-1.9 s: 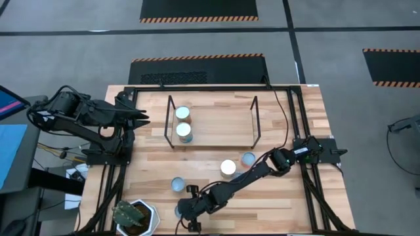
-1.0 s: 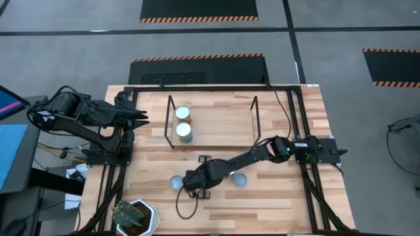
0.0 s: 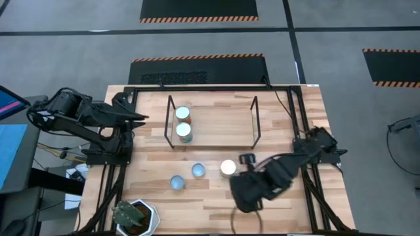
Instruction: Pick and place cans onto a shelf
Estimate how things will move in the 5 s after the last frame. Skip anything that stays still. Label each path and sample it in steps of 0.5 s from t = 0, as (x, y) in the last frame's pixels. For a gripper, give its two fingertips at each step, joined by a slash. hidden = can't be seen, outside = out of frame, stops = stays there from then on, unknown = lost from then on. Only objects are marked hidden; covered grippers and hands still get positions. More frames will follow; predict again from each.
robot's left gripper: (145, 120)/(145, 123) (145, 114)/(145, 118) (192, 121)/(192, 125) (191, 139)/(191, 143) (183, 151)/(182, 154) (179, 161)/(179, 164) (178, 167)/(177, 170) (176, 171)/(175, 174) stops
robot's right gripper: (241, 185)/(240, 183) (241, 174)/(241, 173) (250, 113)/(251, 112) (231, 142)/(231, 140) (227, 152)/(226, 146) (225, 157)/(224, 150) (225, 163)/(224, 157) (225, 160)/(224, 154) (227, 160)/(226, 154) (225, 160)/(224, 154) (227, 165)/(225, 159)

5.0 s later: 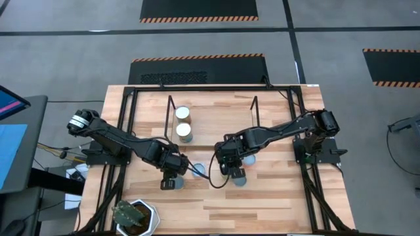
green can with white lid: hidden hidden hidden hidden hidden hidden hidden (215, 129) (214, 131) (212, 134) (211, 136)
robot's left gripper: (177, 171)/(176, 174) (177, 171)/(176, 174) (177, 170)/(177, 173) (176, 170)/(176, 173) (172, 168)/(172, 171) (170, 165)/(170, 168) (170, 164)/(170, 167) (168, 163)/(168, 166) stops
robot's right gripper: (226, 165)/(225, 159) (227, 165)/(226, 159) (226, 165)/(226, 159) (226, 165)/(225, 159) (226, 166)/(225, 161) (228, 162)/(228, 162) (229, 151)/(229, 151) (217, 128)/(217, 128) (212, 123)/(212, 123) (211, 127)/(211, 127) (210, 125)/(210, 125)

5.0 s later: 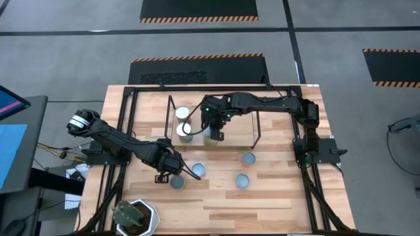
green can with white lid: (211, 136) (211, 135) (211, 135) (210, 135) (204, 133) (202, 132) (201, 132) (201, 132) (201, 132) (201, 132) hidden
robot's left gripper: (168, 161)/(168, 164) (168, 161)/(168, 164) (168, 161)/(168, 164) (169, 159)/(169, 162) (170, 159)/(169, 163) (170, 160)/(170, 163) (154, 149)/(154, 152) (148, 142)/(149, 145) (146, 124)/(147, 126) (151, 127)/(152, 130) (160, 129)/(161, 132)
robot's right gripper: (210, 126)/(210, 125) (209, 125)/(209, 123) (217, 130)/(217, 127) (219, 142)/(220, 139) (207, 137)/(208, 134) (210, 136)/(210, 133) (196, 145)/(196, 142) (188, 129)/(188, 125) (186, 121)/(186, 118) (184, 135)/(184, 132) (183, 141)/(183, 138)

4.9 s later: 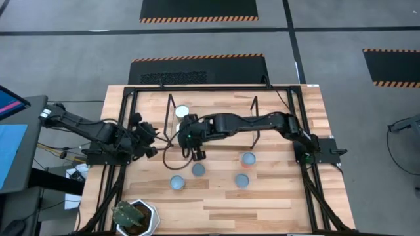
robot's left gripper: (158, 129)/(159, 132) (164, 130)/(165, 132) (164, 131)/(165, 133) (141, 122)/(142, 124) (139, 121)/(141, 124) (140, 122)/(142, 125) (140, 123)/(142, 125) (140, 123)/(142, 126) (133, 122)/(135, 124) stops
robot's right gripper: (184, 141)/(183, 138) (187, 143)/(186, 140) (187, 140)/(187, 137) (188, 132)/(187, 129) (186, 131)/(185, 128) (183, 130)/(182, 128) stops

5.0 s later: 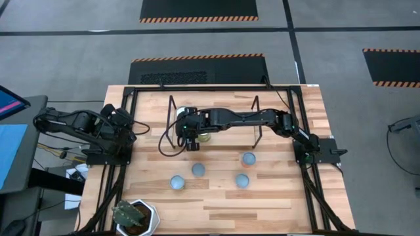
robot's right gripper: (181, 132)/(181, 130) (182, 131)/(181, 128) (181, 132)/(181, 129) (182, 133)/(182, 130) (183, 132)/(183, 129) (184, 130)/(184, 128) (182, 130)/(182, 128) (206, 124)/(207, 121) (210, 126)/(211, 123) (188, 143)/(188, 140) (189, 143)/(189, 140)

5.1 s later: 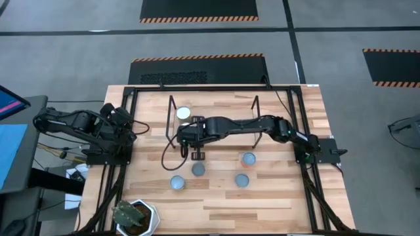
robot's right gripper: (191, 142)/(191, 139) (191, 138)/(191, 135) (188, 138)/(188, 135) (187, 140)/(187, 137) (210, 120)/(210, 117) (221, 123)/(222, 120) (217, 128)/(217, 125) (209, 131)/(209, 128) (205, 131)/(205, 128) (204, 131)/(205, 128) (229, 152)/(229, 149)

